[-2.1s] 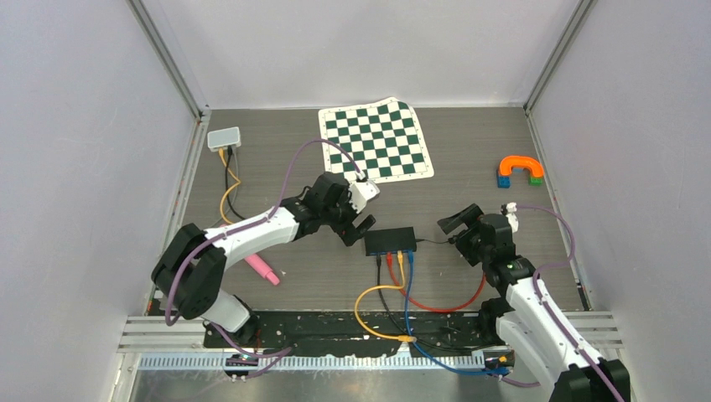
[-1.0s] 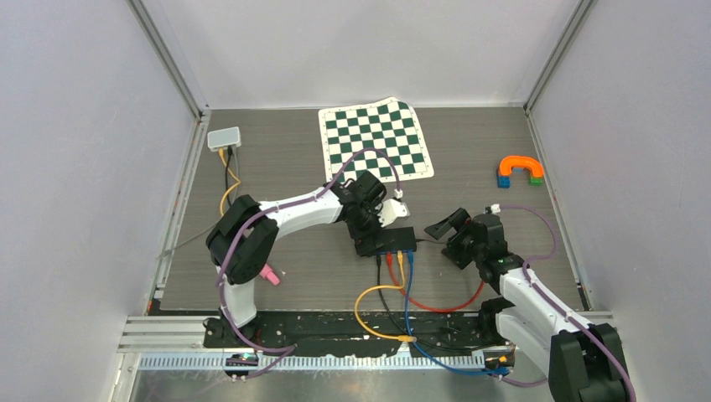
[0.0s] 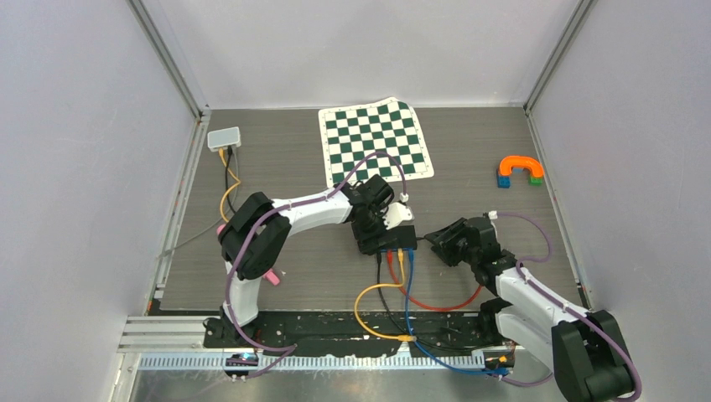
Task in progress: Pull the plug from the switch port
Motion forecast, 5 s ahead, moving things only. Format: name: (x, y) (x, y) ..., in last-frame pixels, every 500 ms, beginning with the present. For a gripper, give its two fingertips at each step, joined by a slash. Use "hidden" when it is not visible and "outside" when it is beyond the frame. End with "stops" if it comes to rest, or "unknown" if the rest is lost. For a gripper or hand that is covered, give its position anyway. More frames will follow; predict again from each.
blue ethernet cable: (432, 335) (432, 335) (432, 335) (432, 335) (433, 335) (434, 334) (435, 334) (438, 334) (441, 335) (446, 335) (448, 335)
black ethernet cable: (407, 321) (407, 321) (407, 321) (407, 321) (407, 321) (409, 321) (410, 321) (412, 321) (415, 322) (420, 323) (421, 323)
robot's right gripper: (426, 236)/(432, 247) (424, 236)/(427, 245) (416, 232)/(417, 237) (417, 235)/(417, 236) (417, 235)/(417, 236) (417, 232)/(418, 236) (414, 231)/(415, 233) (420, 230)/(421, 231) (423, 231)/(423, 232) (428, 231)/(428, 232) (431, 233)/(432, 234)

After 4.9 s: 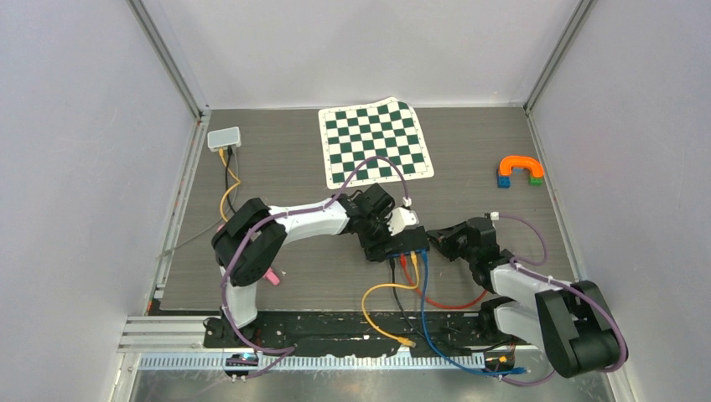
black network switch: (402, 242) (396, 245) (394, 245) (391, 245) (390, 246) (390, 247) (389, 246) (387, 245) stops
black ethernet cable: (422, 323) (418, 324) (417, 324) (414, 324) (413, 324) (413, 324) (413, 324) stops
robot's left gripper: (375, 239)/(381, 259) (368, 242)/(375, 261) (367, 242)/(374, 262) (364, 242)/(372, 263) (363, 242)/(371, 265) (362, 241)/(371, 266) (362, 242)/(371, 265) (360, 241)/(369, 263) stops
robot's right gripper: (430, 233)/(431, 234) (439, 223)/(440, 225) (457, 206)/(458, 207) (446, 217)/(454, 226) (441, 202)/(455, 213) (416, 246)/(427, 254) (405, 259)/(412, 263) (404, 256)/(407, 258) (404, 250)/(411, 255) (400, 248)/(405, 251) (401, 254)/(405, 256)

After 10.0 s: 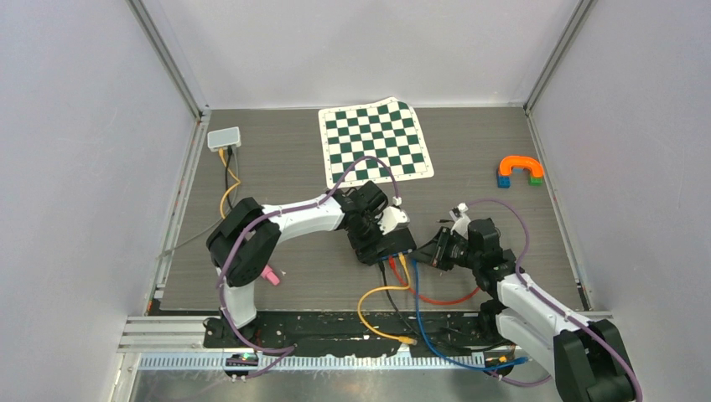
blue ethernet cable: (444, 334) (449, 335) (440, 289) (425, 245) (424, 212) (453, 211) (450, 224) (459, 244) (462, 251) stops
robot's left gripper: (364, 243)/(372, 262) (363, 241)/(372, 261) (359, 228)/(373, 255) (348, 203)/(369, 230) (339, 202)/(362, 228) (338, 204)/(361, 230) stops
robot's right gripper: (411, 256)/(412, 256) (414, 257)/(414, 258) (434, 200)/(435, 201) (443, 152)/(443, 152) (442, 128)/(443, 128) (473, 131)/(475, 132) (465, 149)/(467, 149) (453, 173)/(455, 174) (453, 166)/(474, 174) (430, 233)/(445, 239) (430, 240)/(436, 241)

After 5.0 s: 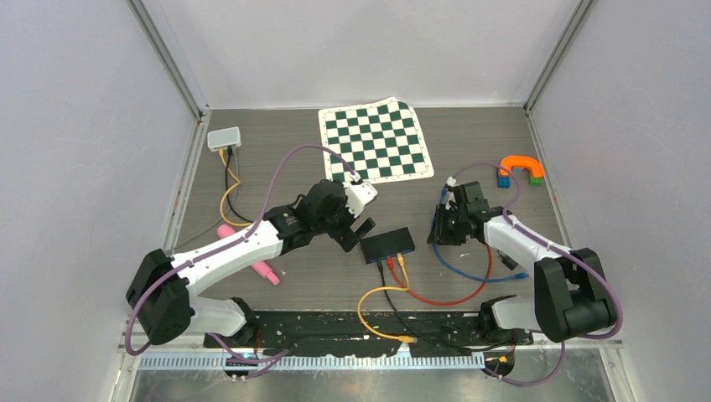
blue ethernet cable: (462, 251) (462, 251) (461, 250) (455, 244) (453, 240) stops
robot's left gripper: (340, 209)/(361, 235) (340, 209)/(361, 235) (339, 209)/(361, 235) (339, 211)/(360, 237) (342, 220)/(362, 245) (359, 226)/(373, 254) (364, 228)/(376, 257) (362, 232)/(373, 261) (360, 239)/(370, 265) stops
robot's right gripper: (429, 241)/(436, 242) (430, 225)/(433, 225) (429, 241)/(434, 241) (427, 222)/(428, 222) (423, 222)/(435, 222) (406, 250)/(416, 252) (399, 250)/(409, 253) (398, 251)/(408, 254) (395, 251)/(404, 253) (392, 255)/(398, 258) (389, 252)/(394, 255)

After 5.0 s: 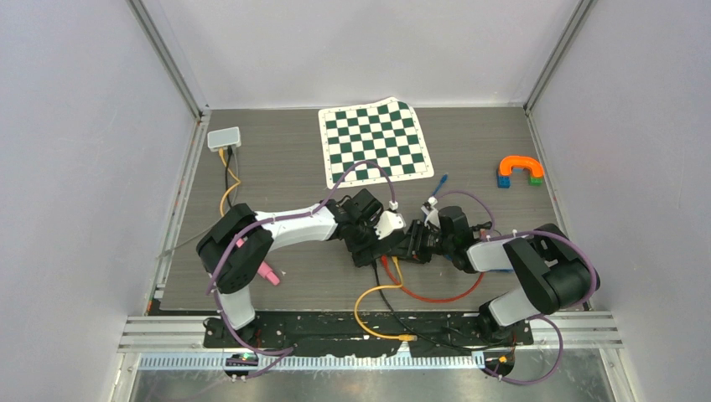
yellow ethernet cable: (381, 303) (381, 303) (381, 304) (382, 304) (384, 305) (383, 305) (384, 306) (385, 306) (391, 304) (402, 290) (450, 228)
robot's left gripper: (360, 239)/(369, 264) (362, 241)/(369, 261) (362, 241)/(369, 261) (365, 243)/(372, 263) (366, 244)/(374, 263) (365, 243)/(373, 262) (364, 242)/(371, 261) (363, 242)/(371, 261) (355, 235)/(371, 260) (326, 200)/(353, 219) (326, 207)/(353, 225)
robot's right gripper: (389, 252)/(394, 255) (395, 253)/(401, 256) (394, 255)/(395, 256) (394, 254)/(399, 258) (395, 256)/(397, 258) (395, 256)/(397, 258) (394, 259)/(396, 260) (400, 263)/(402, 263) (408, 245)/(410, 244) (401, 218)/(401, 217) (470, 167)/(474, 167)

